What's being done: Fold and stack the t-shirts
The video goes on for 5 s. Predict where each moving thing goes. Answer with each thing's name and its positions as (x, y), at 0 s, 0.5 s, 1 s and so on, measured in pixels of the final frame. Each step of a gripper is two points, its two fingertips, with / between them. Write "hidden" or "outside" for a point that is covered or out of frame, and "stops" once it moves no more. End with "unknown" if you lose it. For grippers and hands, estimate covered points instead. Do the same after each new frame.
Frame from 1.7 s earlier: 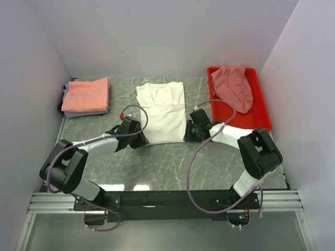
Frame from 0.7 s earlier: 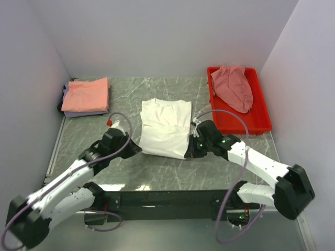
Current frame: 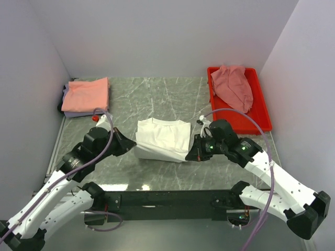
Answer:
white t-shirt: (163, 140) (163, 138) (163, 136) (164, 133) (163, 132) (163, 132) (163, 133) (163, 134) (163, 134) (163, 134) (168, 134)
robot's left gripper: (135, 142)/(135, 142) (137, 128)/(137, 128) (140, 115)/(140, 115) (143, 111)/(143, 111) (144, 110)/(144, 110) (138, 111)/(151, 104) (149, 133)/(163, 126) (145, 142)/(159, 135) (138, 133)/(152, 125) (134, 138)/(149, 132) (148, 139)/(157, 137)
robot's right gripper: (186, 158)/(186, 158) (188, 142)/(188, 142) (189, 127)/(189, 127) (189, 121)/(189, 121) (186, 118)/(186, 118) (181, 111)/(192, 115) (175, 128)/(186, 132) (177, 133)/(188, 137) (177, 130)/(189, 132) (186, 135)/(199, 135) (191, 139)/(205, 139)

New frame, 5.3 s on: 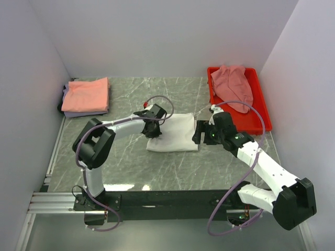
white t-shirt: (173, 133) (162, 126) (134, 108) (113, 95) (106, 92) (99, 89) (92, 91) (88, 94) (85, 94) stops
robot's left gripper: (156, 137)/(156, 137) (143, 125)/(144, 125) (116, 100)/(116, 100) (100, 84)/(100, 84) (95, 72)/(95, 72) (91, 70)/(91, 70) (79, 78)/(79, 78) (68, 87)/(68, 87) (65, 91)/(65, 91) (55, 87)/(72, 81) (88, 85)/(105, 75)
robot's right gripper: (193, 138)/(207, 138) (195, 140)/(210, 140) (197, 139)/(212, 139) (199, 138)/(214, 139) (200, 138)/(216, 139) (201, 137)/(216, 139) (203, 137)/(218, 139) (205, 139)/(221, 141) (206, 139)/(221, 141) (206, 139)/(221, 141) (206, 129)/(222, 132)

